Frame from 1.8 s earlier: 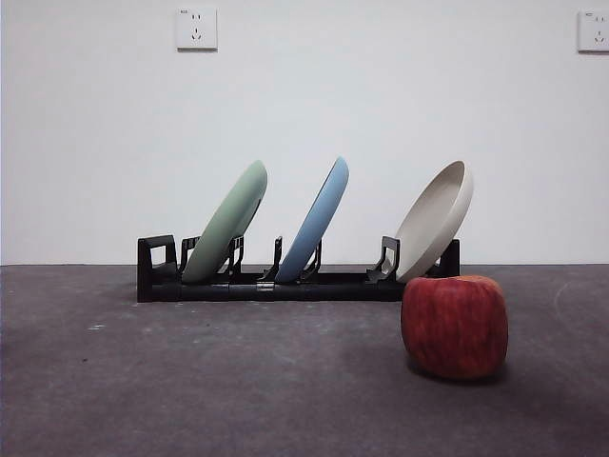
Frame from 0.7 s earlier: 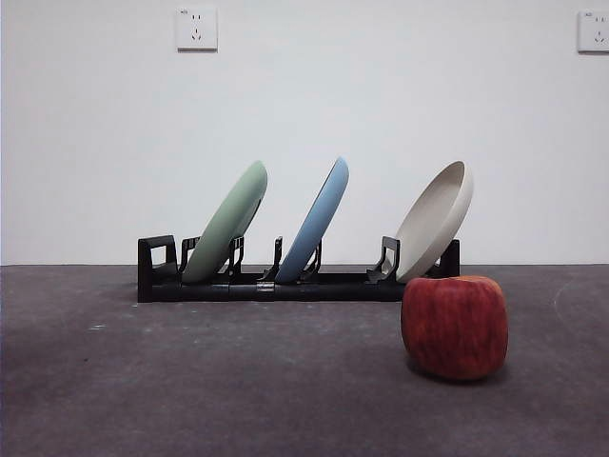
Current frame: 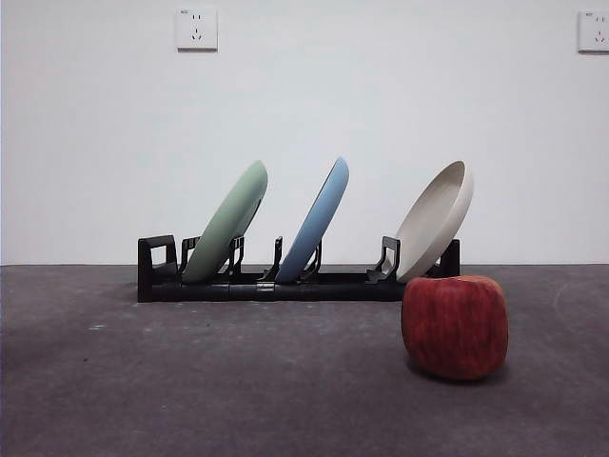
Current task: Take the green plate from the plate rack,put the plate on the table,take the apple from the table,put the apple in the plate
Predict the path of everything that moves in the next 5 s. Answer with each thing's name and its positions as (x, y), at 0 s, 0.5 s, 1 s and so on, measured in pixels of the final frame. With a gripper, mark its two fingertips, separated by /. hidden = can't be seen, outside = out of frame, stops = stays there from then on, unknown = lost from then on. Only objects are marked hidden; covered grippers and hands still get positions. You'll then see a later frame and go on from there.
green plate: (225, 222) (225, 222) (225, 222) (225, 222) (225, 222) (225, 222) (225, 222) (227, 218) (227, 212) (226, 146) (222, 77)
left gripper: outside outside outside (193, 103)/(244, 80) (215, 168)/(265, 157) (227, 194)/(278, 188) (238, 190)/(265, 189) (250, 187)/(257, 189) (250, 181)/(257, 183) (247, 109)/(254, 111) (245, 46)/(251, 48)

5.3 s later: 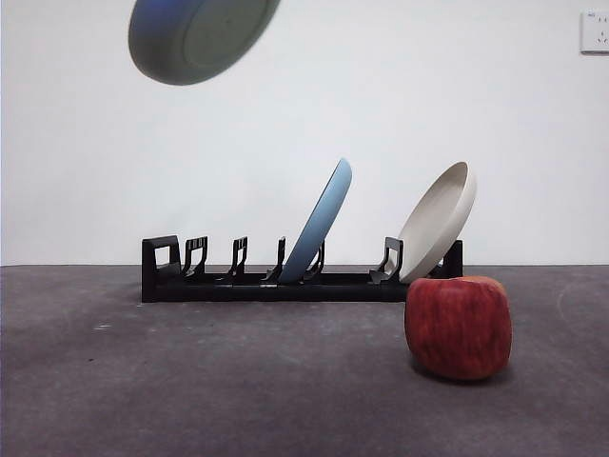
green plate: (206, 15) (227, 110) (226, 251) (229, 332) (228, 339) stops
red apple: (455, 328) (455, 328) (455, 328) (455, 328) (455, 328) (455, 328) (455, 328) (456, 327) (457, 327) (395, 220) (273, 230)
left gripper: outside (259, 79)/(263, 86) (249, 257)/(253, 266) (229, 346)/(229, 364) (231, 348)/(233, 387) (285, 129)/(299, 156) outside outside outside outside outside
right gripper: outside outside outside outside outside outside (472, 173)/(546, 189) (428, 285)/(503, 287) (422, 336)/(496, 327) (357, 231)/(428, 230) (236, 243)/(303, 241)

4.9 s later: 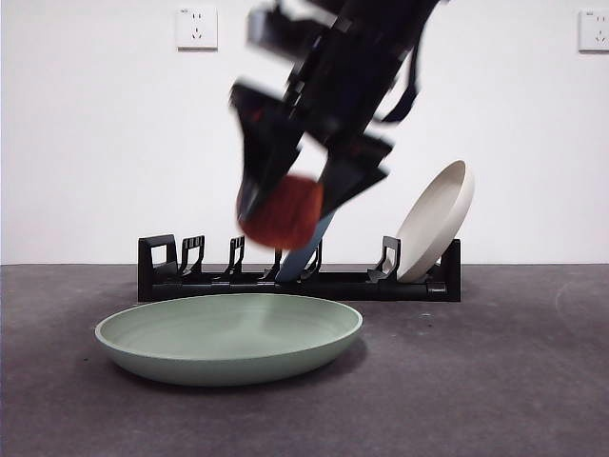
red apple: (280, 211) (246, 303) stops
right gripper: (244, 221)/(309, 224) (209, 326)/(280, 305) (211, 321)/(290, 302) (245, 169)/(336, 176) outside outside outside outside outside outside outside

